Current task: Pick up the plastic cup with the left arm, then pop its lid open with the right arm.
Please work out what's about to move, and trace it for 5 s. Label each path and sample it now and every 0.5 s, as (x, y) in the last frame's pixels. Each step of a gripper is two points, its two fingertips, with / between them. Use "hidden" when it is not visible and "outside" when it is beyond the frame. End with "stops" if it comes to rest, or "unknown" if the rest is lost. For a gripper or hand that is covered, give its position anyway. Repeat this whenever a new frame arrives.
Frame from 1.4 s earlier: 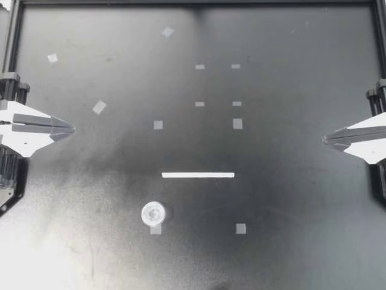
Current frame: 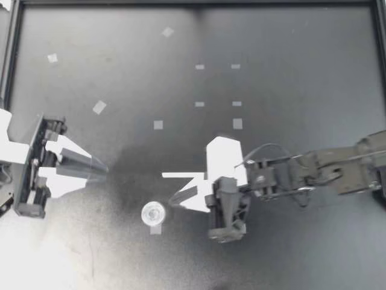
clear plastic cup: (153, 213) (153, 213) (153, 213) (153, 213) (154, 214) (156, 216) (156, 216) (153, 215) (161, 201) (170, 178) (170, 171)
clear plastic lid: (153, 213) (153, 213) (153, 213) (153, 213) (156, 213) (160, 215) (161, 215) (158, 214) (165, 200) (172, 177) (171, 170)
robot's left gripper: (99, 163)/(96, 179) (116, 174)/(111, 199) (133, 188)/(127, 216) (141, 193)/(135, 227) (142, 197)/(136, 230) (150, 200)/(145, 233) (155, 203)/(153, 234) (154, 210)/(153, 226) (158, 205)/(157, 216) (161, 163)/(160, 178) (166, 165)/(166, 180)
robot's right gripper: (178, 199)/(178, 199) (164, 207)/(164, 207) (161, 211)/(161, 211) (164, 212)/(164, 212) (164, 212)/(164, 212) (169, 213)/(169, 213) (169, 212)/(169, 212) (170, 212)/(170, 212) (199, 199)/(199, 199) (215, 169)/(216, 165) (197, 172)/(192, 170)

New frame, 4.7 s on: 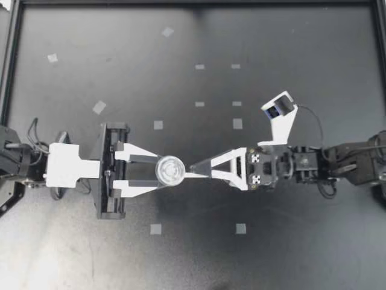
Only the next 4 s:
clear plastic lid: (171, 170) (171, 170) (153, 178) (150, 208) stops
robot's right gripper: (202, 166)/(198, 166) (195, 173)/(189, 171) (219, 170)/(202, 154) (217, 183)/(208, 142) (215, 193)/(206, 149) stops

